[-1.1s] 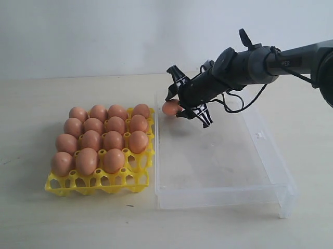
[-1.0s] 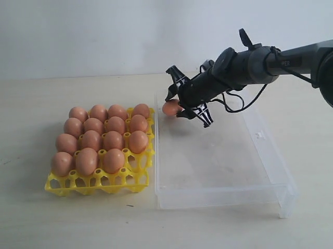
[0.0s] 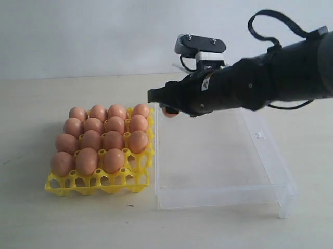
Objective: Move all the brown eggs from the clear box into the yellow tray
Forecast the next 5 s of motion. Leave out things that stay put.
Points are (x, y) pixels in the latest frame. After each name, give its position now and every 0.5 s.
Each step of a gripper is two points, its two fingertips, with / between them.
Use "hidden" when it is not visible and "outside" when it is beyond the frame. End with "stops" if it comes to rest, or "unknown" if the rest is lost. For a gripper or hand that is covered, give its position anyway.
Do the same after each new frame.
brown egg: (171, 108) (131, 132) hidden hidden hidden (138, 159) stops
black robot gripper: (149, 96)/(165, 89) (106, 153)/(117, 134) (106, 171)/(116, 149) (110, 177)/(120, 154) (112, 174)/(121, 150) (126, 151)/(132, 138) (208, 111)/(211, 107) (295, 86)/(298, 83) outside outside outside

